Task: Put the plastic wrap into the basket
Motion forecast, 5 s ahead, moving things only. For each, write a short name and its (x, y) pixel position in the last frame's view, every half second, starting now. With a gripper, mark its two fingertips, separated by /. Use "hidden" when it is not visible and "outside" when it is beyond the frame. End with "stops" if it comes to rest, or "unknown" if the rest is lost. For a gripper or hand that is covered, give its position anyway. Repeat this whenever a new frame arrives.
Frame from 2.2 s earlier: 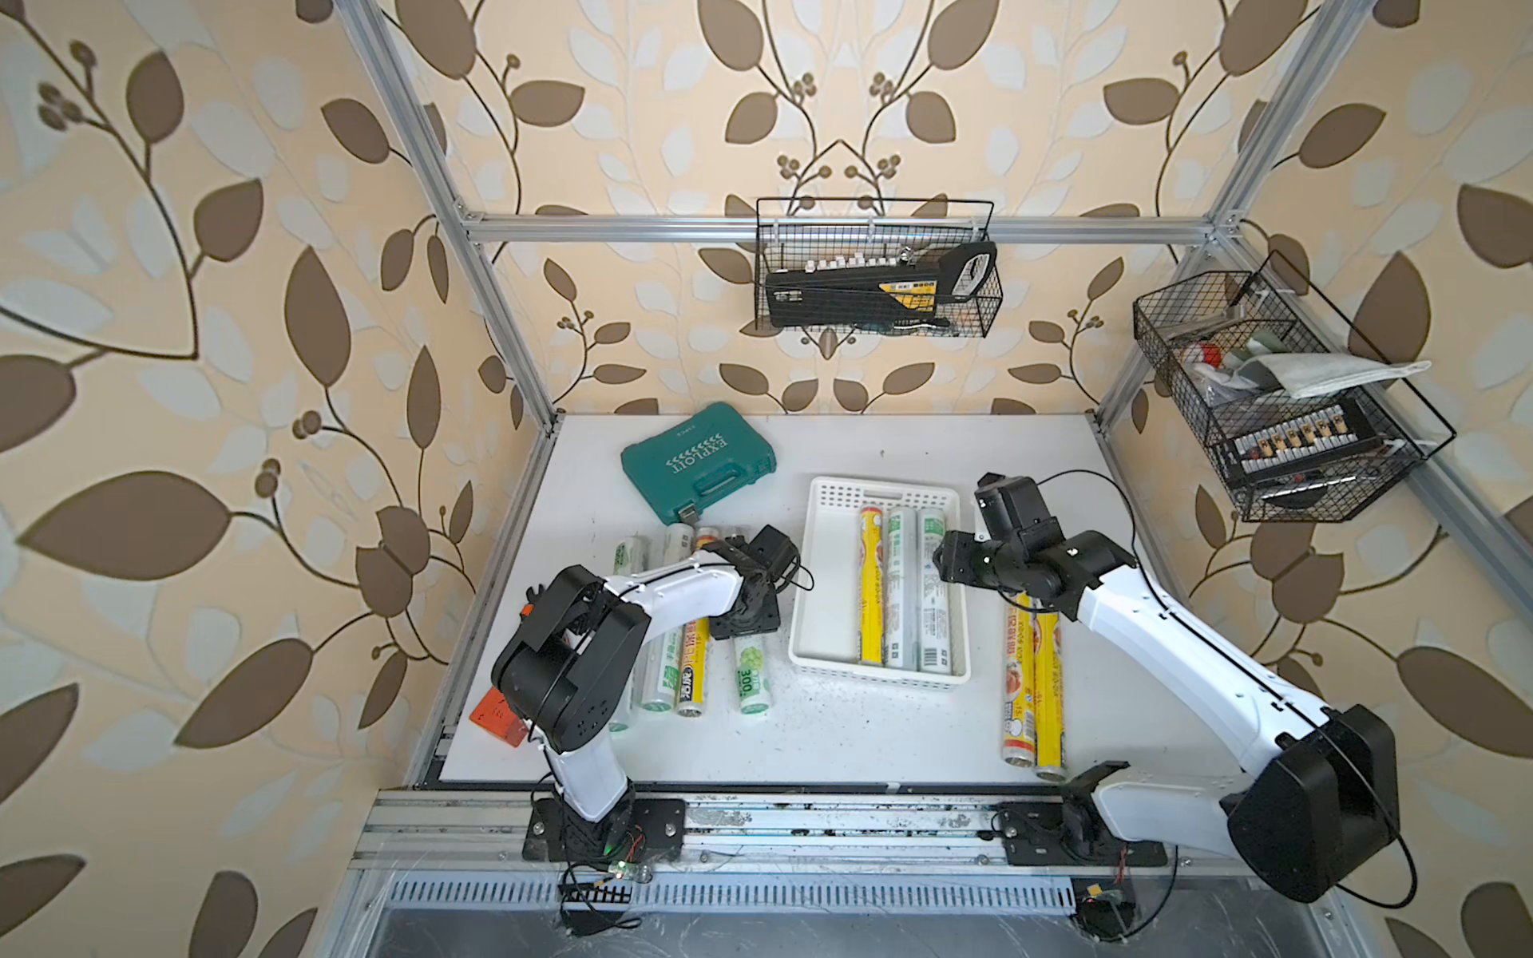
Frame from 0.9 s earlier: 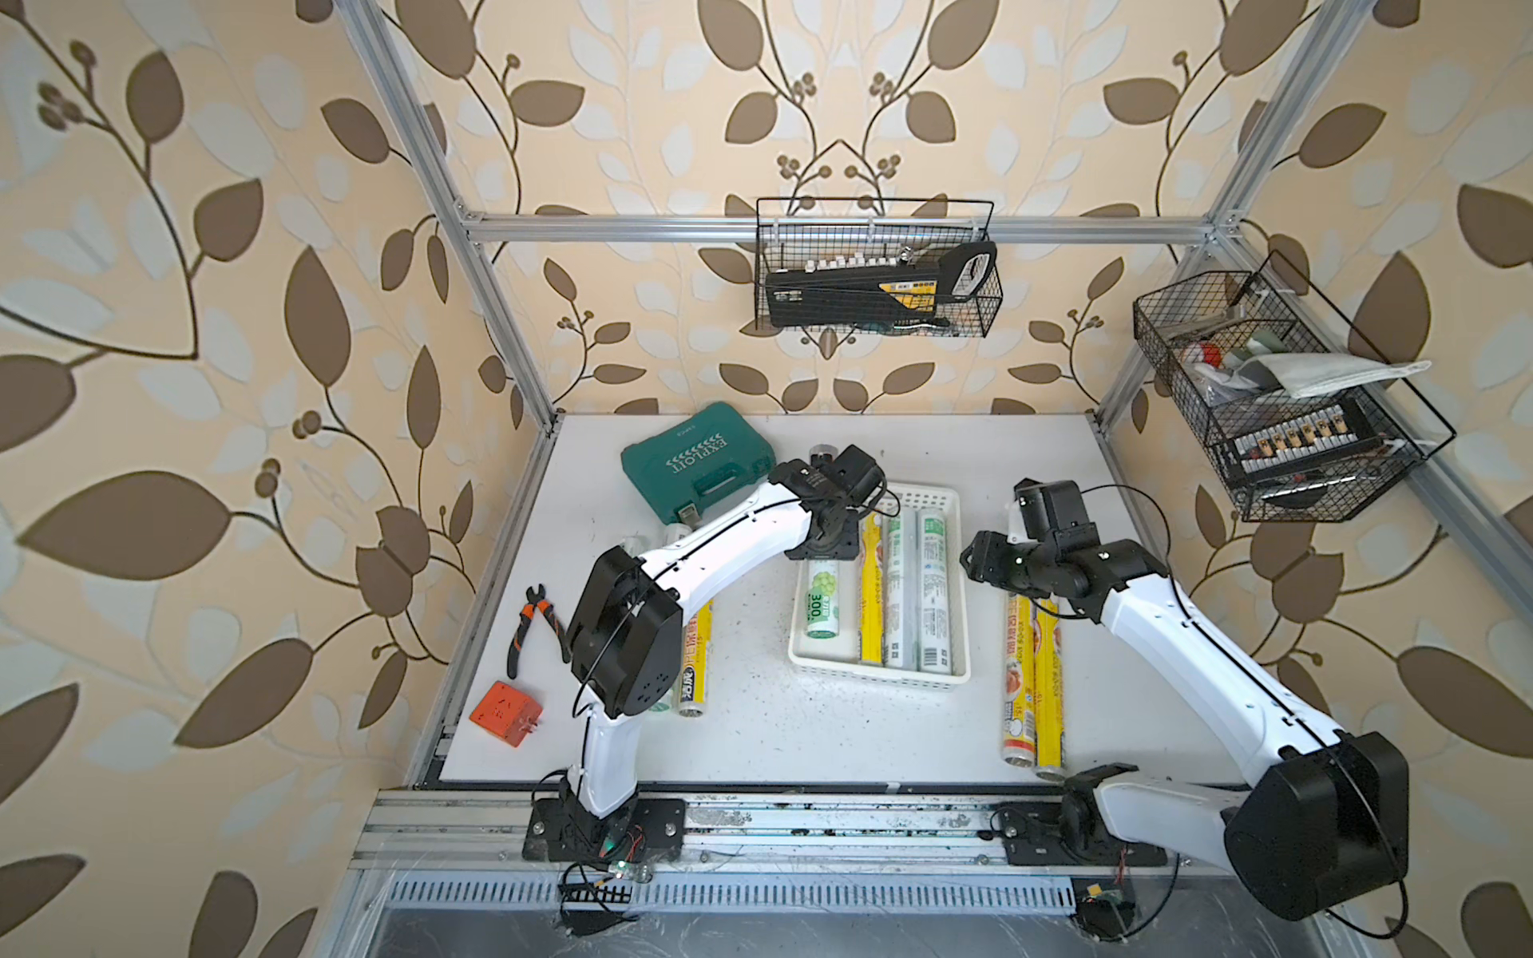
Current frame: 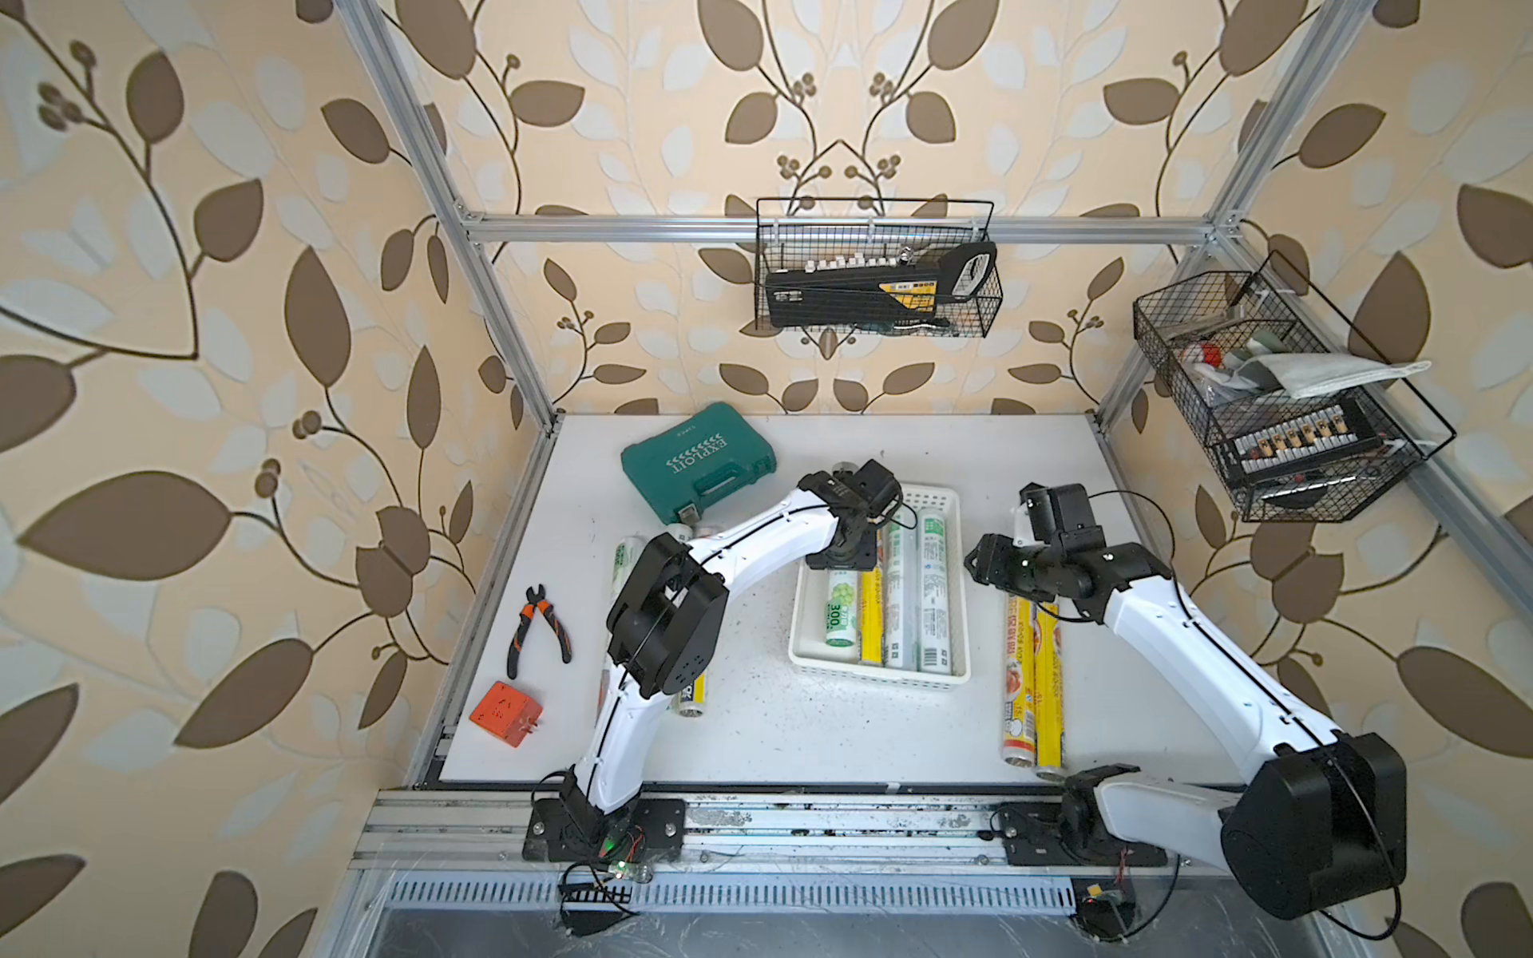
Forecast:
robot's left gripper: (830, 560)/(861, 561) (840, 573)/(871, 574) (837, 582)/(867, 584) (840, 582)/(870, 583) (844, 581)/(873, 582) (840, 581)/(874, 581) (831, 578)/(874, 579) (829, 569)/(876, 571) (815, 533)/(870, 536) (760, 547)/(824, 551) (729, 556)/(797, 559)
robot's right gripper: (967, 561)/(999, 572) (970, 561)/(1001, 572) (970, 561)/(1001, 572) (970, 562)/(1002, 573) (969, 563)/(1001, 574) (969, 564)/(1001, 575) (969, 566)/(1001, 576) (972, 572)/(1005, 582) (977, 584)/(1014, 596) (986, 605)/(1026, 619) (993, 647)/(1035, 665)

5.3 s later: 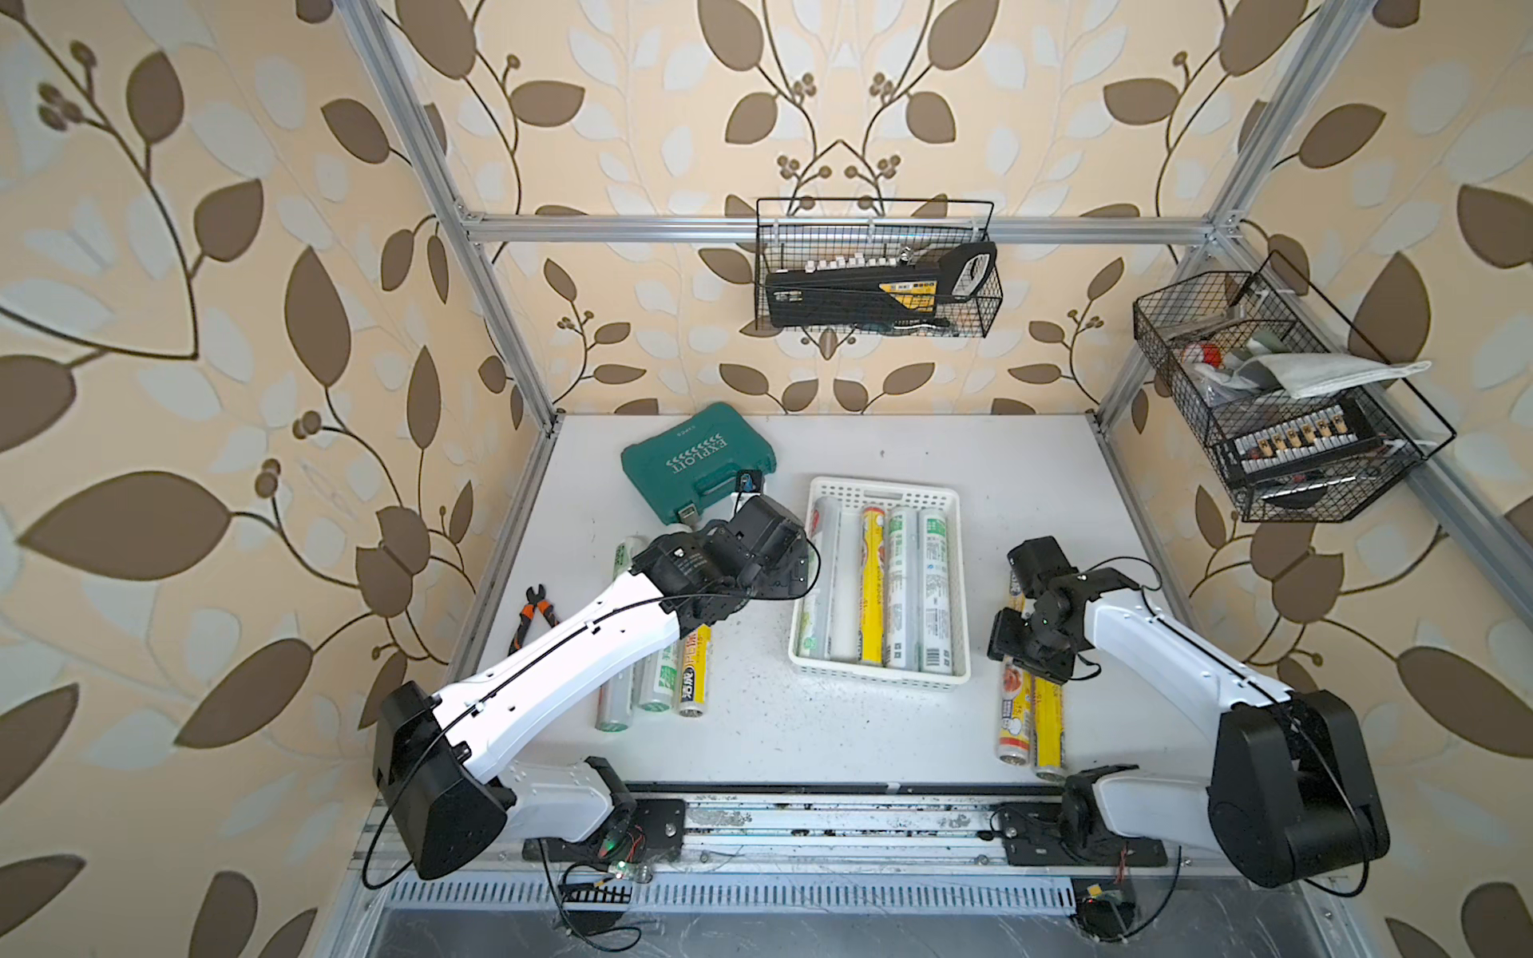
yellow and orange plastic wrap roll: (1013, 666) (1010, 663) (1007, 660) (1006, 643) (971, 604) (914, 576) (864, 573) (854, 578) stops
robot's left gripper: (729, 556)/(796, 559) (731, 558)/(798, 561) (731, 558)/(798, 561) (730, 558)/(798, 562) (720, 558)/(788, 561) (703, 557)/(773, 559) (679, 560)/(751, 560) stops
robot's right gripper: (992, 655)/(1031, 671) (987, 656)/(1024, 670) (993, 662)/(1018, 670) (992, 637)/(1019, 642) (961, 590)/(987, 594) (901, 570)/(924, 576) (852, 565)/(874, 571) (843, 576)/(865, 582) (836, 583)/(858, 588) stops

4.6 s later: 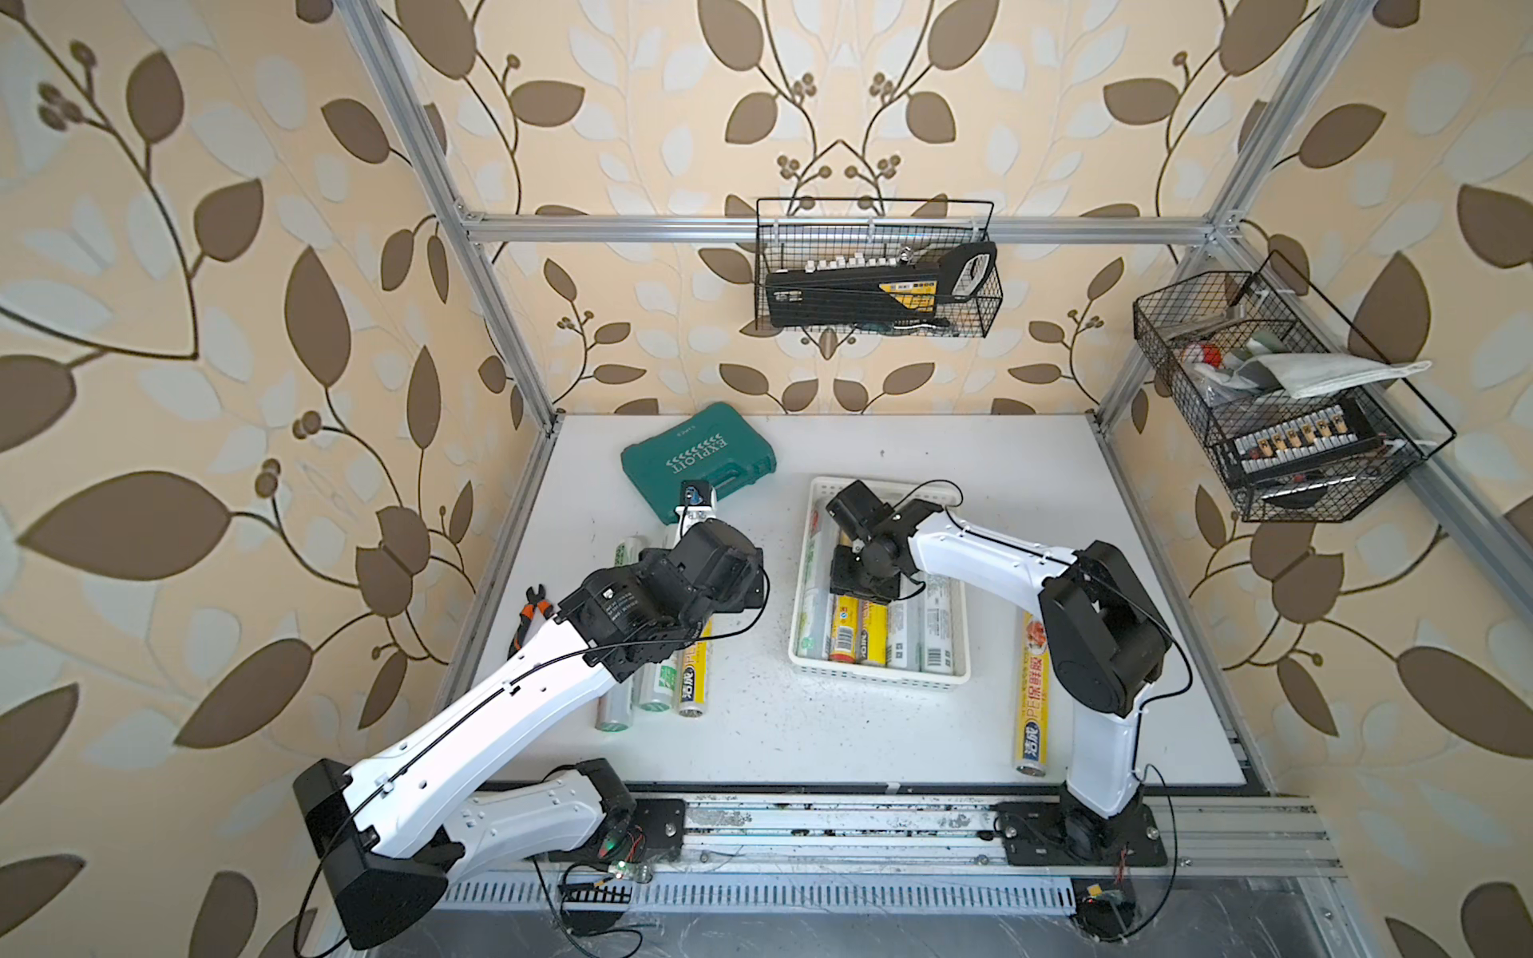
yellow plastic wrap roll: (697, 623) (697, 623) (697, 623) (697, 623) (697, 623) (697, 623) (699, 622) (708, 620) (714, 618) (722, 609) (749, 580)
robot's left gripper: (680, 561)/(752, 561) (681, 561)/(752, 562) (683, 562)/(754, 563) (682, 564)/(752, 563) (655, 602)/(720, 592) (672, 623)/(732, 613) (685, 628)/(740, 619) (696, 628)/(744, 620) (701, 632)/(743, 625) (713, 632)/(737, 628) (745, 564)/(771, 560)
robot's right gripper: (834, 588)/(861, 595) (836, 589)/(865, 595) (852, 563)/(882, 567) (895, 557)/(934, 561) (936, 561)/(978, 568) (964, 568)/(1006, 577) (971, 569)/(1012, 579) (970, 569)/(1010, 580) (965, 575)/(1005, 586) (968, 577)/(1008, 588) (977, 579)/(1017, 590)

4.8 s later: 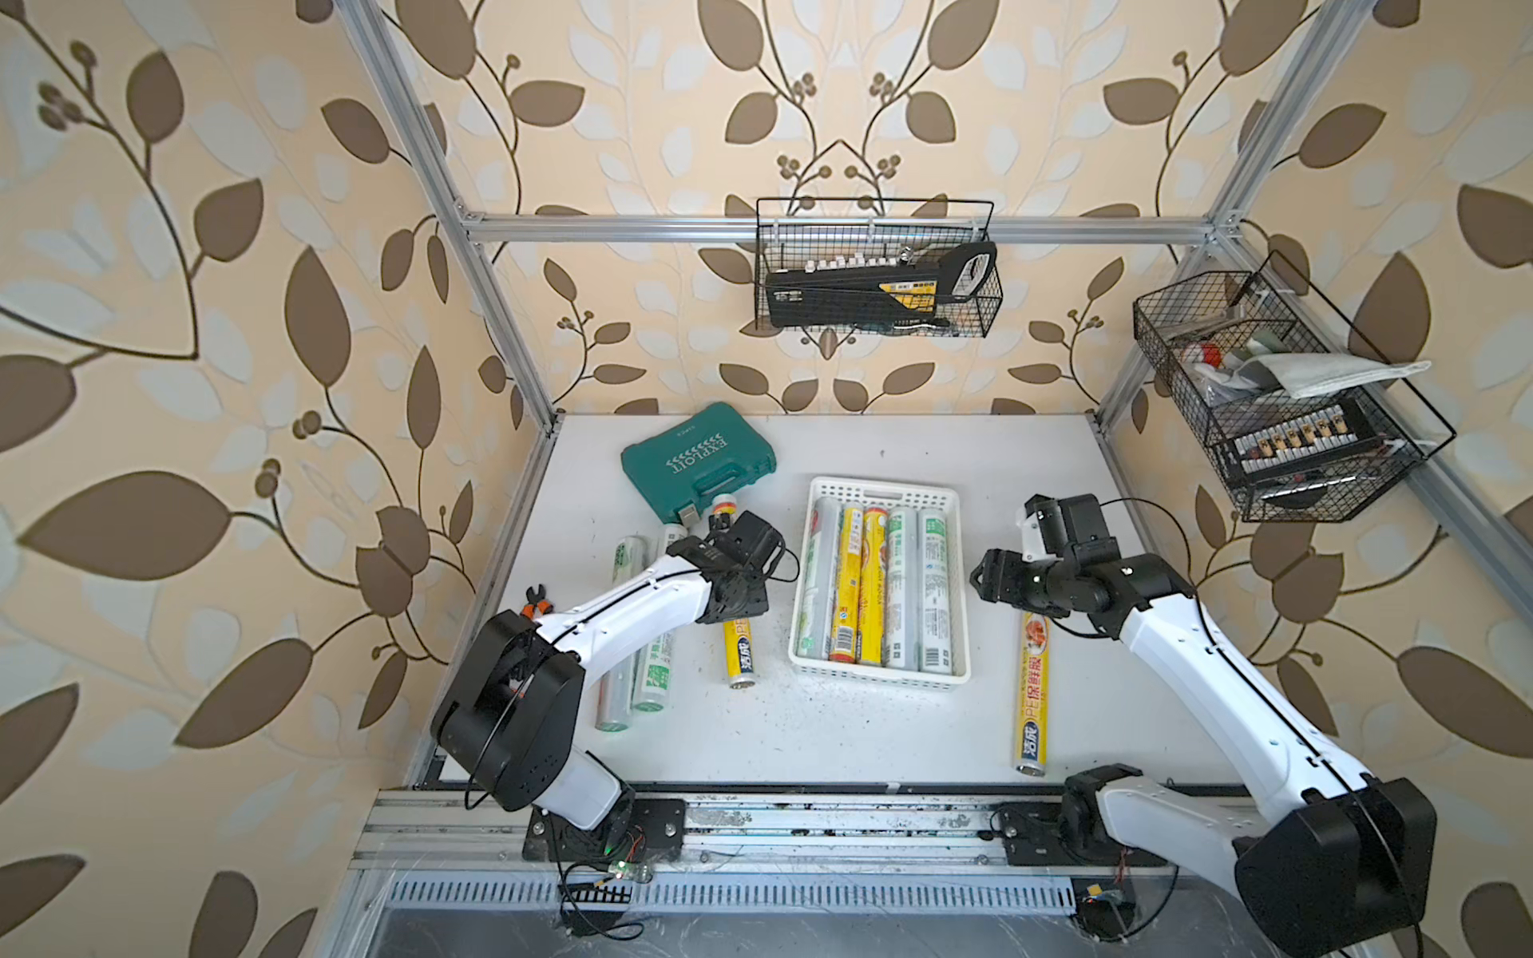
yellow plastic wrap roll: (733, 592) (773, 562) (813, 532) (834, 548) (840, 565) stops
robot's left gripper: (724, 603)/(749, 599) (775, 526)/(802, 522) (812, 531)/(837, 530) (824, 547)/(849, 546) (833, 567)/(857, 567) (830, 577)/(854, 578) (825, 588)/(850, 589) (821, 588)/(852, 589) (806, 573)/(849, 574) (764, 573)/(822, 573) (751, 574)/(813, 574)
robot's right gripper: (972, 578)/(1013, 589) (982, 578)/(1022, 590) (987, 579)/(1028, 591) (991, 579)/(1033, 592) (994, 581)/(1035, 594) (995, 585)/(1036, 598) (993, 587)/(1035, 600) (997, 595)/(1039, 609) (1004, 610)/(1058, 634) (1010, 647)/(1067, 678) (1000, 661)/(1052, 692)

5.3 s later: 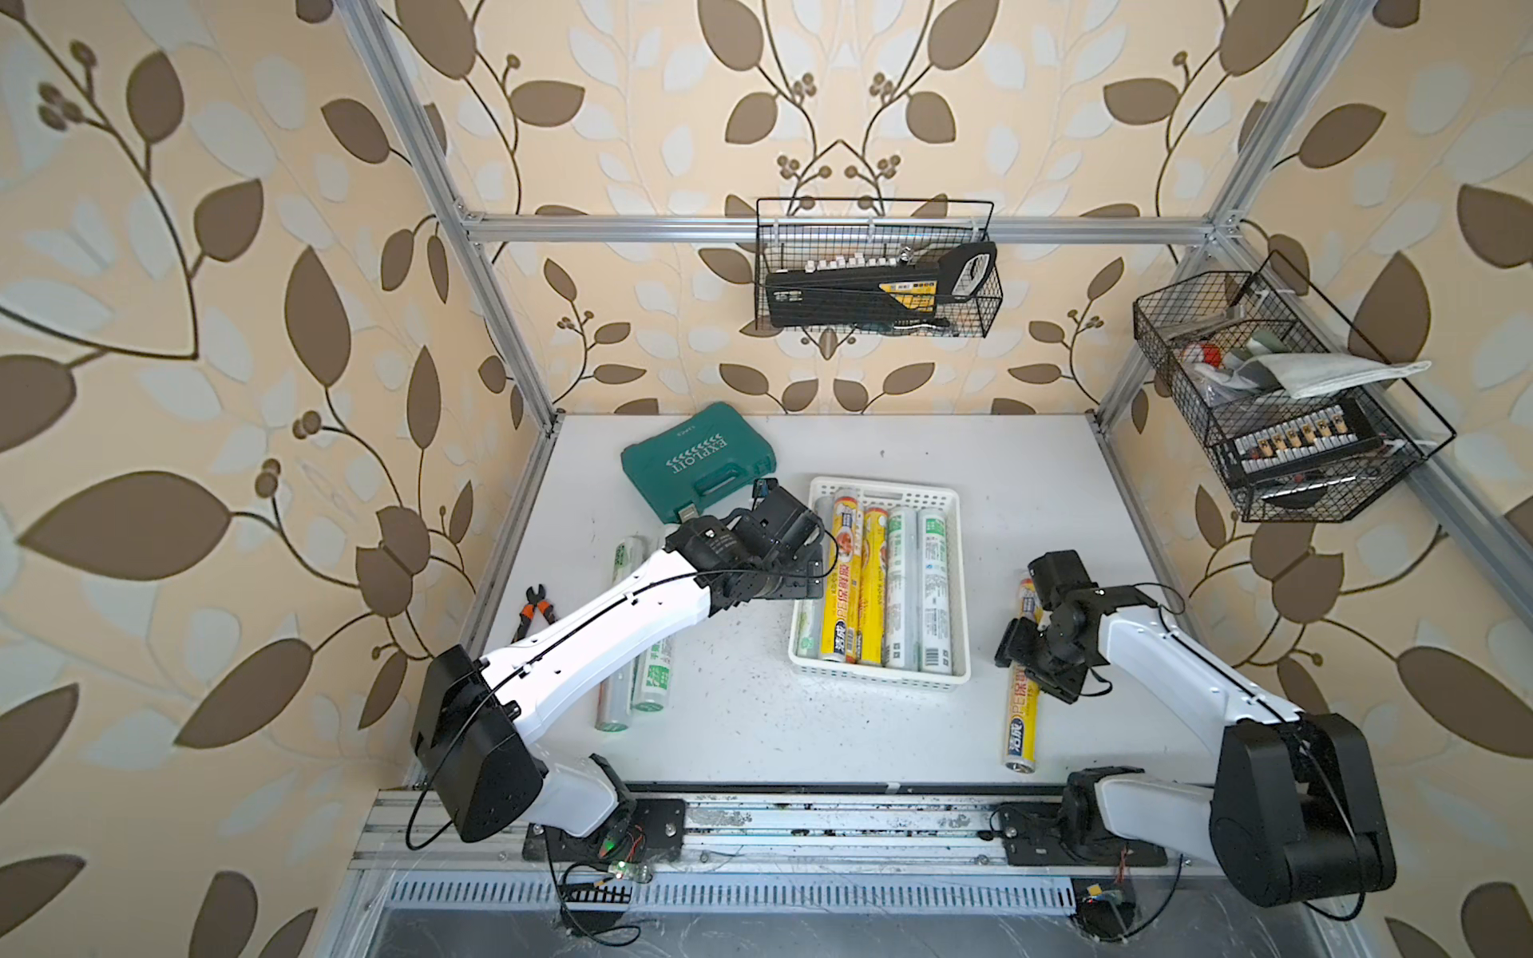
yellow plastic wrap roll: (1025, 671) (1018, 668) (1020, 654) (1020, 626) (980, 585) (917, 582) (875, 579) stops
robot's left gripper: (751, 574)/(813, 573) (752, 574)/(814, 572) (752, 574)/(813, 571) (748, 574)/(810, 571) (725, 572)/(790, 568) (681, 574)/(751, 565) (657, 579)/(729, 568) (655, 580)/(727, 570) (658, 580)/(730, 571) (663, 579)/(734, 570) (647, 592)/(712, 576)
robot's right gripper: (999, 663)/(1041, 688) (1000, 673)/(1027, 687) (1002, 672)/(1026, 684) (1008, 624)/(1032, 635) (960, 581)/(985, 589) (890, 575)/(913, 582) (863, 582)/(885, 589) (855, 581)/(876, 587) (856, 583)/(879, 589) (859, 566)/(893, 575) (894, 564)/(935, 571)

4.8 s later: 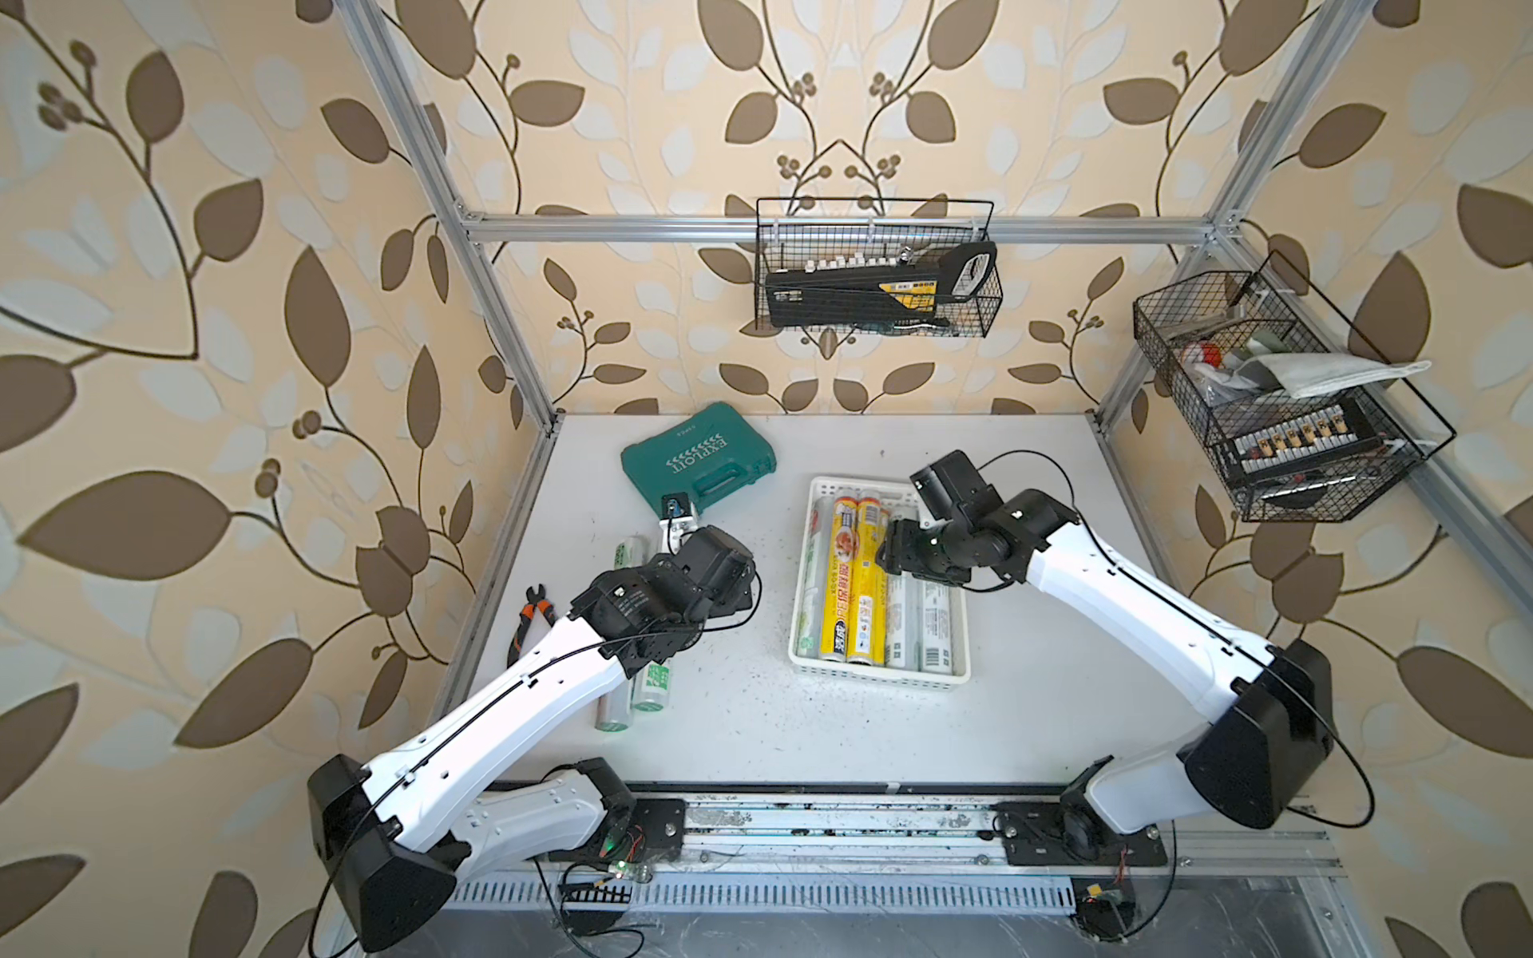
pale green plastic wrap roll: (659, 618) (659, 618) (659, 618) (670, 616) (674, 616) (675, 616) (688, 618) (733, 590) (823, 549) (882, 561) (894, 572)
robot's left gripper: (662, 579)/(731, 569) (631, 615)/(690, 589) (637, 632)/(691, 602) (654, 638)/(708, 612) (658, 632)/(712, 608) (662, 632)/(708, 614) (673, 623)/(702, 612) (711, 596)/(743, 589) (824, 553)/(858, 552) (871, 562)/(903, 564) (881, 577)/(912, 579)
robot's right gripper: (879, 559)/(917, 567) (922, 567)/(963, 575) (939, 574)/(981, 581) (939, 579)/(980, 587) (938, 581)/(979, 588) (945, 578)/(985, 586) (958, 578)/(998, 588) (974, 582)/(1013, 595) (990, 587)/(1027, 605) stops

